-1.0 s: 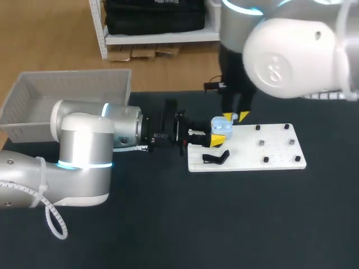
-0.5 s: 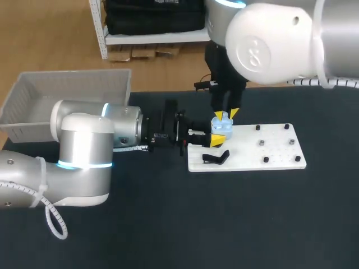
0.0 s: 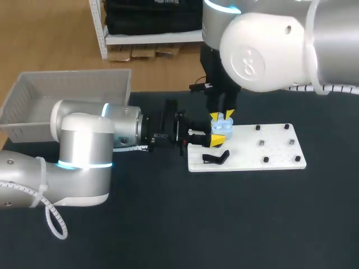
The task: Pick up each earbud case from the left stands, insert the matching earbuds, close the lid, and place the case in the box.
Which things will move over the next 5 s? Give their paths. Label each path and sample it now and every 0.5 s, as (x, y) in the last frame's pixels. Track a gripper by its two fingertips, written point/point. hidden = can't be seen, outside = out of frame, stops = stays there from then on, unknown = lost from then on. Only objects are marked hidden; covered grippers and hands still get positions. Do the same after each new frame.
light blue earbud: (220, 118) (219, 121) (219, 122) (220, 122) (221, 122) (220, 122) (219, 123) (218, 125) stops
robot's right gripper: (218, 120)/(225, 119) (216, 124)/(223, 123) (216, 125)/(223, 124) (218, 126)/(224, 125) (218, 126)/(224, 125) (217, 125)/(223, 124) (216, 127)/(223, 126) (215, 129)/(223, 128) (208, 114)/(242, 111) (227, 106)/(262, 110) (228, 121)/(262, 124)

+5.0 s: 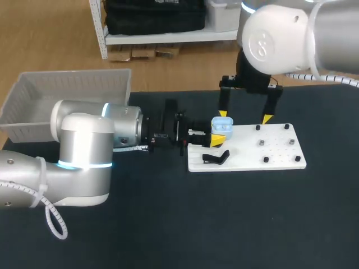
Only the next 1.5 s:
light blue earbud case: (222, 129) (222, 131) (188, 106) (153, 87)
robot's left gripper: (224, 131)/(224, 137) (224, 131)/(224, 137) (192, 103)/(193, 111) (120, 78)/(124, 84)
robot's right gripper: (228, 121)/(262, 124) (231, 111)/(267, 115) (243, 107)/(280, 113) (243, 107)/(280, 113)

